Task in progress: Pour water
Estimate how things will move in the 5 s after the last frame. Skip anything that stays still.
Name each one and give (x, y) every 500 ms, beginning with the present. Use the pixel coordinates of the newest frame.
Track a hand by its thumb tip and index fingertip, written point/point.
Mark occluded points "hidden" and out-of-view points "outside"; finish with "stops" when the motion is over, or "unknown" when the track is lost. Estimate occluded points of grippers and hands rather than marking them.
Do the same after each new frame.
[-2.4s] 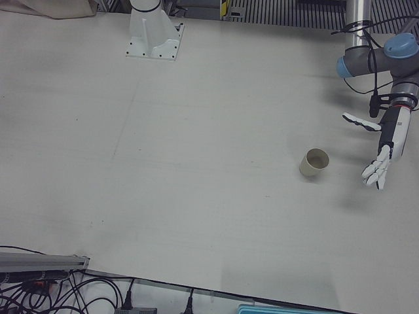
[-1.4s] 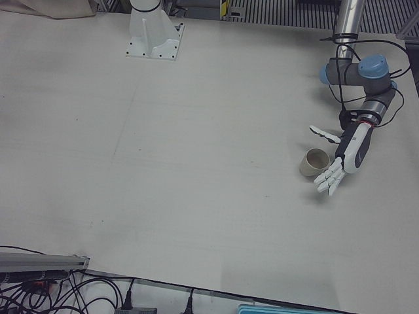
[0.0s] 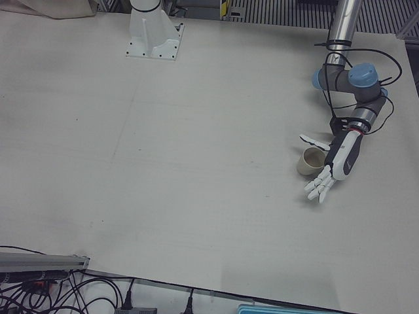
beige cup: (311, 161) (311, 161) (311, 160) (311, 160) (310, 160) (308, 160) (306, 160) (303, 158) (301, 157) (299, 156) (297, 155)
white five-fingered robot hand: (301, 136)/(305, 190) (300, 141)/(304, 182) (299, 146)/(302, 175) (298, 150)/(301, 168) (296, 150)/(300, 168) (295, 150)/(298, 169) (293, 149)/(295, 168) (290, 148)/(292, 167) (288, 147)/(290, 166) (286, 146)/(288, 165) (284, 144)/(286, 162)

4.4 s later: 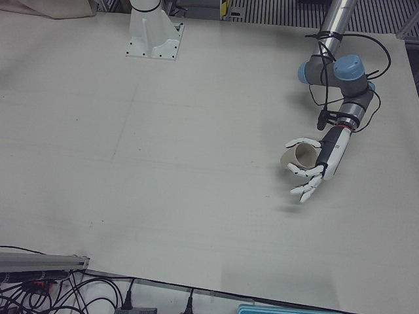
beige cup: (299, 156) (297, 155) (296, 154) (295, 153) (297, 153) (292, 149) (285, 145) (265, 139) (228, 131) (181, 115) (136, 73)
white five-fingered robot hand: (286, 146)/(288, 165) (284, 144)/(286, 163) (283, 143)/(285, 162) (282, 143)/(284, 161) (284, 142)/(286, 160) (279, 138)/(281, 157) (273, 133)/(273, 153) (253, 127)/(251, 146) (218, 118)/(212, 136) (173, 103)/(163, 119) (129, 64)/(116, 76)

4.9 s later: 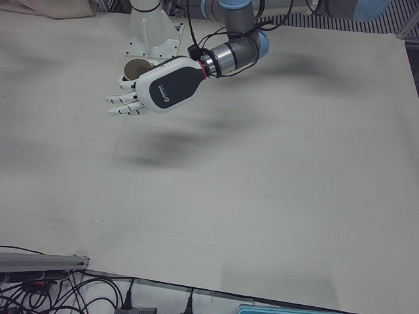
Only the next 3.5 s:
beige cup: (139, 75) (116, 62) (94, 51) (87, 54) (98, 60) (204, 88) (271, 107) (296, 116)
white five-fingered robot hand: (133, 65)/(120, 78) (110, 54)/(94, 65) (88, 43)/(69, 53) (79, 46)/(59, 55) (90, 51)/(70, 61) (200, 72)/(181, 89) (268, 87)/(252, 108) (290, 98)/(278, 118)

